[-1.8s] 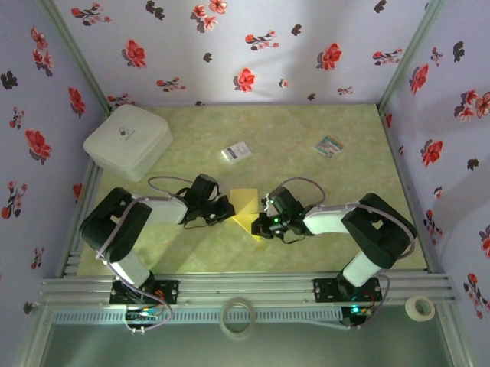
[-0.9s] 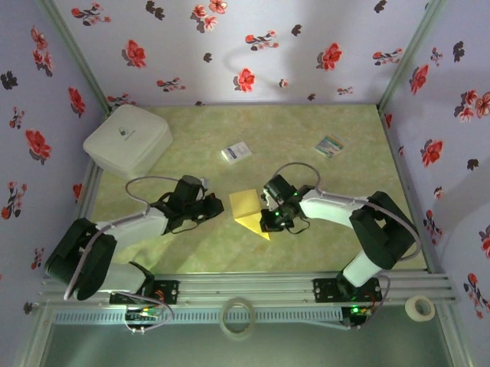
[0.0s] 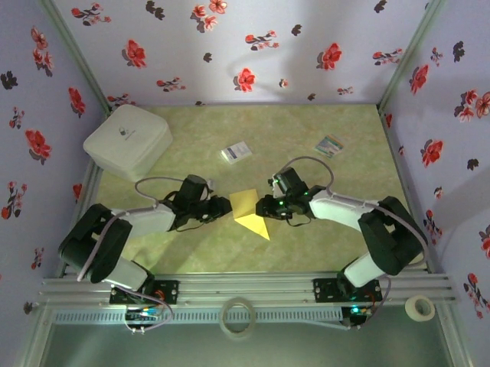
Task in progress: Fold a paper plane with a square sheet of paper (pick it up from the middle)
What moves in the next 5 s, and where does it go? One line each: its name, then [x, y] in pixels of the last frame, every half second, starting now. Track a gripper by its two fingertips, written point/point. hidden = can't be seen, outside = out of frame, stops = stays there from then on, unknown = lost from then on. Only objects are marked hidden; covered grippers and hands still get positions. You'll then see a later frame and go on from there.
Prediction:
robot's left gripper: [227, 211]/[232, 208] [230, 209]/[235, 206] [231, 206]/[237, 203] [231, 206]/[237, 203] [231, 206]/[237, 202] [230, 209]/[238, 203] [237, 203]/[242, 199] [237, 200]/[237, 200] [238, 199]/[240, 197] stops
robot's right gripper: [258, 212]/[265, 213] [264, 212]/[265, 212] [264, 210]/[267, 211] [257, 211]/[263, 213] [260, 213]/[260, 213] [260, 209]/[260, 209] [262, 209]/[262, 209] [270, 204]/[277, 205] [259, 225]/[268, 217] [255, 226]/[263, 216] [256, 222]/[262, 216]

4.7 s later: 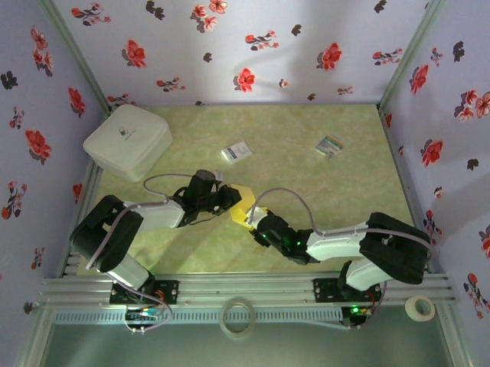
robot's left gripper: [240, 199]/[242, 198] [240, 199]/[242, 198] [241, 199]/[242, 198] [240, 199]/[241, 199] [231, 197]/[238, 192] [223, 196]/[229, 191] [232, 202]/[233, 201] [241, 201]/[241, 200] stops
robot's right gripper: [255, 224]/[263, 215] [256, 222]/[261, 216] [256, 221]/[260, 216] [256, 220]/[259, 217] [256, 221]/[257, 220] [255, 220]/[255, 219] [254, 217]/[254, 217] [254, 215]/[254, 215] stops

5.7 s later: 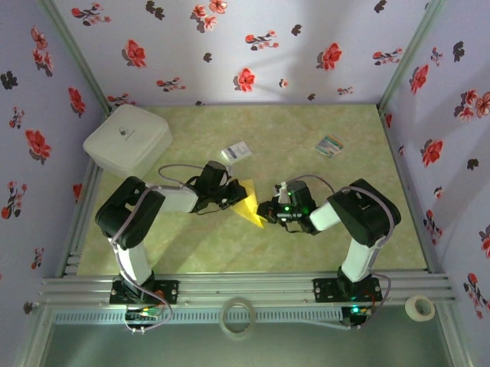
robot's right gripper: [254, 212]/[255, 213] [254, 212]/[255, 212] [254, 212]/[255, 212] [254, 212]/[255, 212] [254, 213]/[257, 215] [257, 218]/[258, 218] [257, 219]/[260, 220] [258, 221]/[261, 222] [260, 224]/[262, 224] [262, 226]/[263, 226] [263, 227]/[264, 228]

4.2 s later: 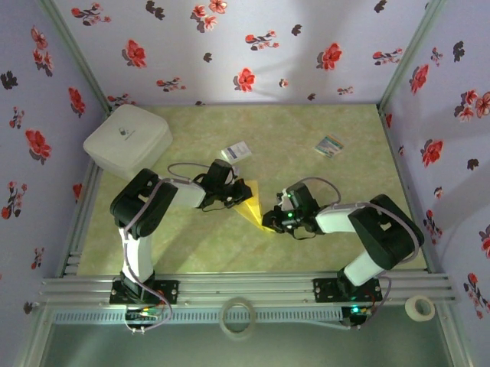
robot's right gripper: [261, 225]/[263, 226] [263, 226]/[264, 227] [264, 227]/[267, 229] [249, 211]/[249, 211] [250, 215]/[250, 215] [253, 220]/[253, 220] [261, 229]/[261, 229] [258, 211]/[258, 211] [254, 210]/[254, 211] [257, 214]/[257, 214] [257, 215]/[258, 215]

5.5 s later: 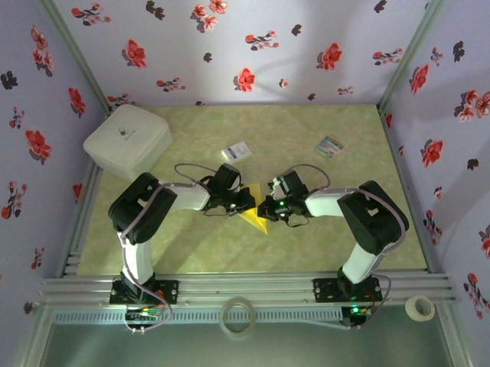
robot's left gripper: [255, 206]/[255, 206] [247, 196]/[247, 196] [235, 185]/[235, 185] [240, 184]/[240, 184] [244, 193]/[244, 193] [233, 184]/[233, 184] [253, 192]/[253, 192] [256, 206]/[256, 206] stops
robot's right gripper: [257, 216]/[258, 216] [258, 216]/[258, 216] [257, 217]/[258, 217] [257, 218]/[258, 218] [257, 218]/[258, 218] [257, 218]/[258, 218] [257, 218]/[258, 218] [258, 219]/[258, 219] [254, 217]/[254, 217] [261, 228]/[261, 228] [267, 239]/[268, 239]

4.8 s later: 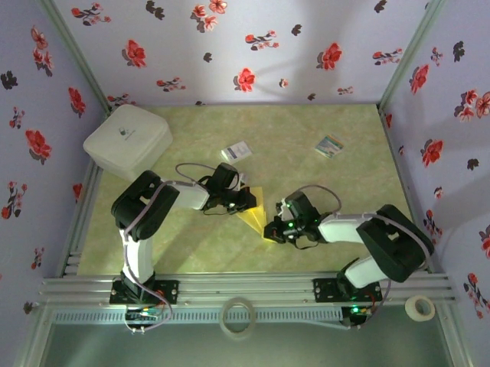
robot's left gripper: [257, 206]/[257, 206] [257, 206]/[257, 206] [256, 206]/[256, 206] [256, 203]/[256, 203] [259, 211]/[259, 211] [258, 212]/[258, 212] [258, 212]/[258, 212] [258, 215]/[258, 215] [252, 202]/[252, 202] [247, 196]/[247, 196] [237, 186]/[237, 186]
robot's right gripper: [263, 236]/[263, 236] [265, 230]/[265, 230] [259, 223]/[259, 223] stops

